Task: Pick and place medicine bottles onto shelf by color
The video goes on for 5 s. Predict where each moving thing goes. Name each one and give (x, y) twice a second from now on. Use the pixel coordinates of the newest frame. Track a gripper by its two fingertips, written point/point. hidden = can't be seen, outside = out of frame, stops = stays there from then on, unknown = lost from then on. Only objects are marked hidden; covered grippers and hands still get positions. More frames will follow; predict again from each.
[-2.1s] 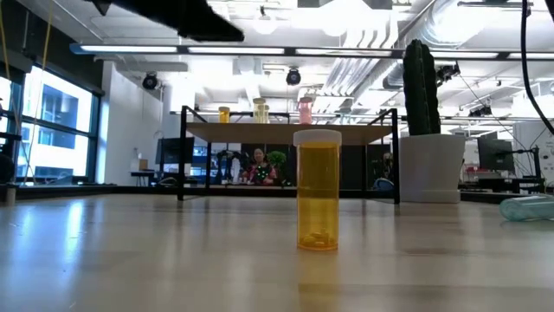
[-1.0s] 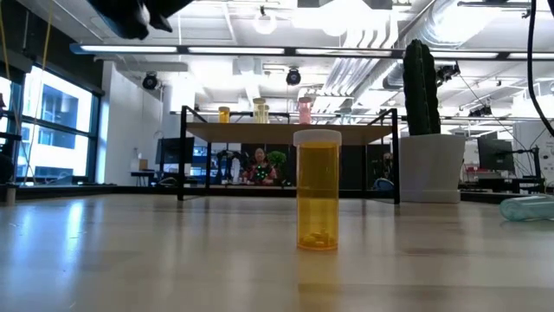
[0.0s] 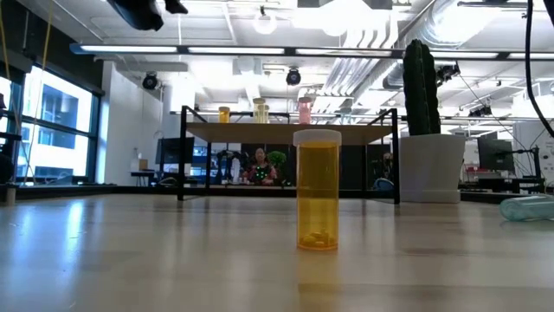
translucent green medicine bottle: hidden hidden hidden hidden hidden hidden hidden (296, 22) (283, 61) (273, 78) (279, 89)
robot's left gripper: outside outside outside outside outside outside outside (301, 16)/(301, 12) (286, 66)/(286, 63) (277, 76)/(276, 72) (286, 98)/(286, 96)
robot's right gripper: outside outside outside outside outside outside outside outside/(348, 15) (346, 27)/(337, 42) (320, 43)/(314, 53) (297, 59)/(294, 68)

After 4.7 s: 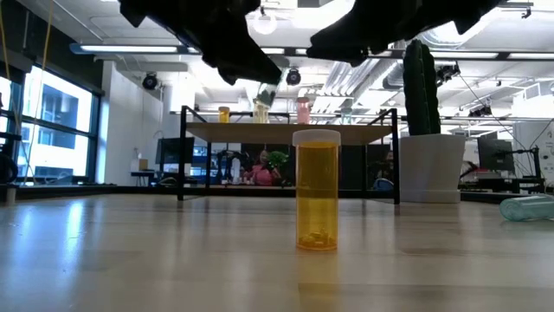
translucent green medicine bottle: (272, 81) (283, 94) (286, 90) (288, 87) (289, 85) (305, 66) (337, 55) (344, 82) (348, 109) stops
robot's left gripper: (278, 83)/(278, 79) (288, 94)/(289, 91) (292, 87)/(294, 84) (294, 85)/(295, 83) (294, 85)/(295, 82) (287, 74)/(291, 71) (281, 73)/(285, 72) (262, 63)/(265, 63) (257, 69)/(260, 69) stops
robot's right gripper: (311, 42)/(307, 53) (292, 69)/(290, 77) (288, 64)/(286, 72) (288, 66)/(287, 71) (288, 66)/(287, 70) (303, 42)/(302, 47) (338, 35)/(340, 38) (349, 69)/(353, 71) (341, 103)/(345, 104) (344, 106)/(348, 107) (346, 106)/(350, 107)

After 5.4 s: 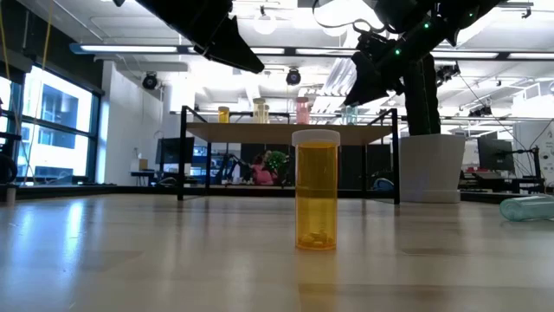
robot's left gripper: (257, 69)/(260, 69) (257, 69)/(260, 69) (257, 70)/(260, 69) (257, 70)/(260, 69) (246, 77)/(250, 81) (235, 90)/(241, 95) (238, 93)/(243, 96) stops
robot's right gripper: (346, 106)/(350, 108) (344, 106)/(351, 108) (343, 100)/(350, 103) (342, 68)/(348, 72) (333, 68)/(339, 70) (323, 92)/(327, 92) (331, 104)/(335, 100) (334, 110)/(338, 106) (330, 106)/(332, 102) (328, 108)/(330, 104) (332, 110)/(333, 105)

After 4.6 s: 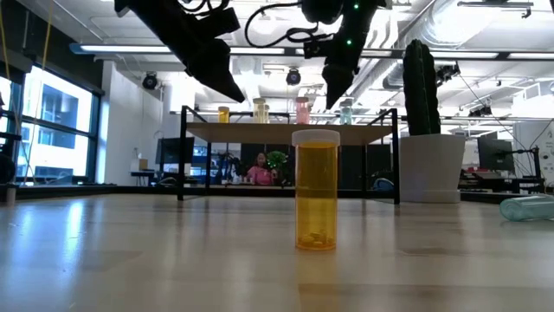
robot's left gripper: (236, 95)/(241, 99) (236, 96)/(240, 99) (236, 96)/(240, 100) (235, 96)/(240, 100) (235, 96)/(240, 100) (221, 95)/(223, 100) (209, 64)/(213, 65) (213, 75)/(217, 70) (215, 83)/(217, 77) stops
robot's right gripper: (328, 108)/(330, 104) (333, 110)/(334, 105) (337, 110)/(338, 105) (342, 111)/(343, 106) (340, 109)/(341, 103) (332, 84)/(334, 79) (349, 47)/(350, 46) (371, 58)/(372, 61) (332, 81)/(336, 83) (299, 104)/(305, 104) (287, 114)/(295, 113)

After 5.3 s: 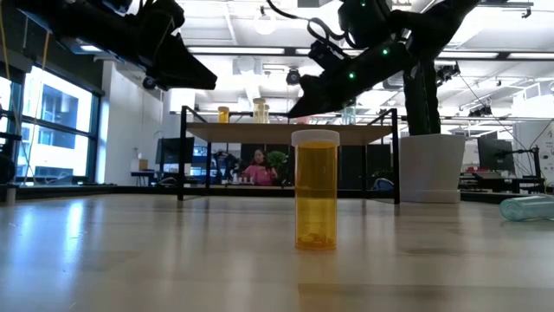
robot's left gripper: (214, 85)/(216, 80) (214, 85)/(216, 80) (213, 87)/(214, 83) (210, 81)/(207, 73) (162, 72)/(153, 51) (58, 35)/outside outside outside outside outside outside
robot's right gripper: (289, 115)/(297, 114) (293, 118)/(301, 117) (295, 114)/(303, 112) (313, 93)/(318, 94) (331, 67)/(326, 77) (334, 65)/(330, 75) (336, 67)/(331, 77) (339, 75)/(334, 83) stops

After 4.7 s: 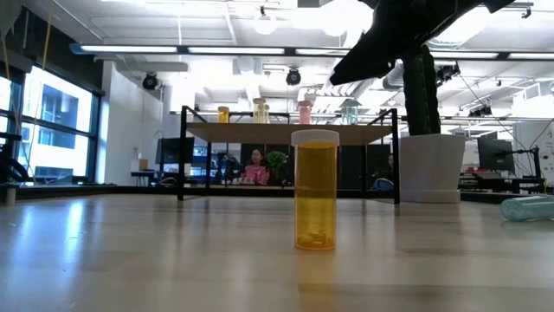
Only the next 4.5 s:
amber medicine bottle: hidden hidden hidden hidden (87, 154) (158, 94) (175, 74) (191, 53) (197, 33) (197, 31)
robot's left gripper: outside outside outside outside (98, 179)/(90, 181) (156, 109)/(156, 110) (172, 95)/(175, 94) (198, 70)/(199, 65) (204, 45)/(203, 39) (204, 47)/(203, 43)
robot's right gripper: (337, 73)/(332, 81) (337, 72)/(332, 81) (336, 71)/(332, 80) (336, 71)/(332, 80) (336, 71)/(332, 80) (329, 59)/(324, 69) (301, 29)/(300, 38) (275, 31)/(278, 40) (237, 33)/(243, 43) (197, 32)/(205, 41)

